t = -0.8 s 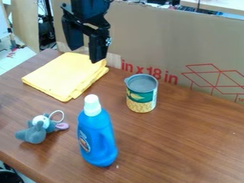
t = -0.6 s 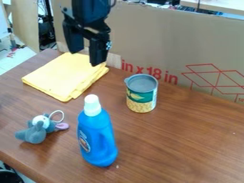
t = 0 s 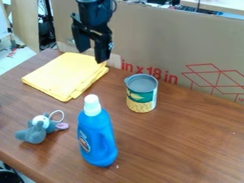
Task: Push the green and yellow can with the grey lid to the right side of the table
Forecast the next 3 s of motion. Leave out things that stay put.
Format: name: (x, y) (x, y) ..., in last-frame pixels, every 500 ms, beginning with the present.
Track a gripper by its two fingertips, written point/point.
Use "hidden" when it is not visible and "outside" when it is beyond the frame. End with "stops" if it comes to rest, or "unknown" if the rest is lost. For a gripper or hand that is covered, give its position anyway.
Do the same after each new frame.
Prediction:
green and yellow can with grey lid: (141, 93) (141, 93) (141, 93) (150, 97) (167, 105) (185, 113) (203, 122)
black robot gripper: (85, 50)/(102, 62) (88, 57)/(104, 68) (99, 66)/(115, 76) (117, 75)/(132, 85) (117, 69)/(133, 78) (112, 59)/(131, 68) (106, 48)/(128, 58)

